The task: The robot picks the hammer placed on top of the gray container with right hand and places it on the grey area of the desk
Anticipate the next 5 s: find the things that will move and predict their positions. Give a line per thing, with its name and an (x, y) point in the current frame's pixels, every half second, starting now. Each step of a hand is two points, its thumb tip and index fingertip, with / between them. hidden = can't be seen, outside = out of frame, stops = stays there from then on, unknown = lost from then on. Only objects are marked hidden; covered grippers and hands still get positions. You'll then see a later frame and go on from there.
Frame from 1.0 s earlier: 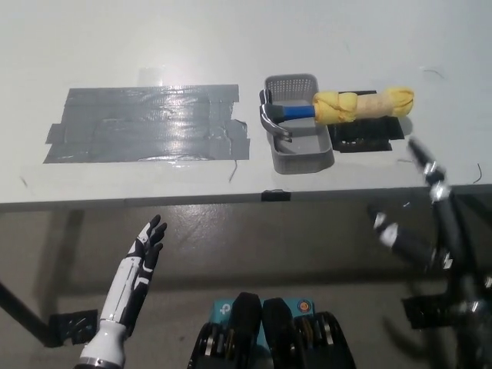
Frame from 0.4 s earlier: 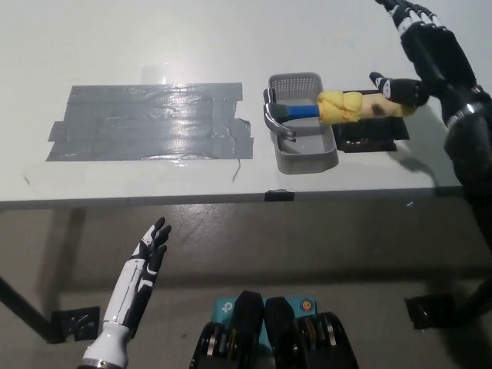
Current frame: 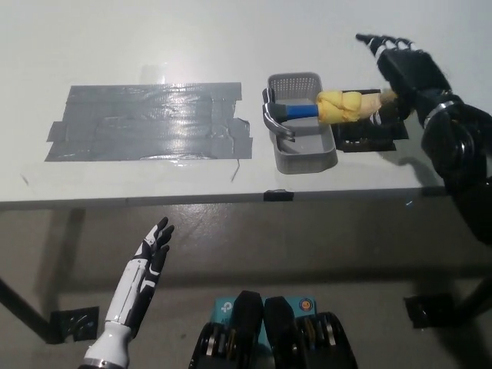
hammer with yellow-wrapped blue handle: (341, 109) (341, 109) (341, 109) (341, 109) (341, 109) (341, 109) (341, 109) (343, 102) (345, 70) (329, 16) (229, 49)
left robot hand: (168, 246)/(166, 218) (168, 245)/(167, 217) (171, 252)/(171, 215) (179, 253)/(174, 215) (185, 253)/(177, 214) (184, 252)/(176, 213) (186, 253)/(177, 213) (183, 249)/(180, 212) (177, 247)/(186, 213) (176, 247)/(194, 221) (182, 247)/(189, 210)
right robot hand: (371, 121)/(357, 36) (366, 129)/(344, 48) (364, 136)/(346, 61) (354, 136)/(332, 67) (339, 138)/(316, 76) (340, 135)/(322, 80) (339, 128)/(324, 85) (340, 118)/(328, 85) (341, 89)/(331, 56) (328, 36)/(324, 3) (236, 68)/(219, 30)

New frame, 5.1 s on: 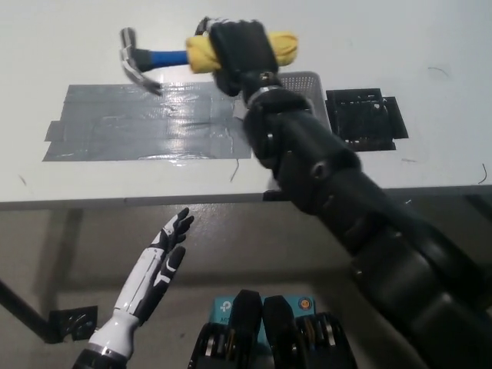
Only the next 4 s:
hammer with yellow-wrapped blue handle: (209, 56) (173, 90) (188, 129) (202, 149) (202, 159) stops
left robot hand: (183, 248)/(188, 208) (199, 251)/(206, 216) (206, 249)/(212, 214) (209, 246)/(215, 210) (211, 244)/(217, 208) (211, 244)/(218, 209) (210, 241)/(215, 209) (204, 236)/(209, 208) (196, 236)/(201, 210)
right robot hand: (218, 75)/(198, 35) (184, 106)/(168, 71) (196, 145)/(180, 106) (195, 163)/(182, 112) (164, 166)/(166, 103) (138, 91)/(157, 35) (214, 39)/(247, 1) (308, 143)/(347, 66) (333, 241)/(376, 162)

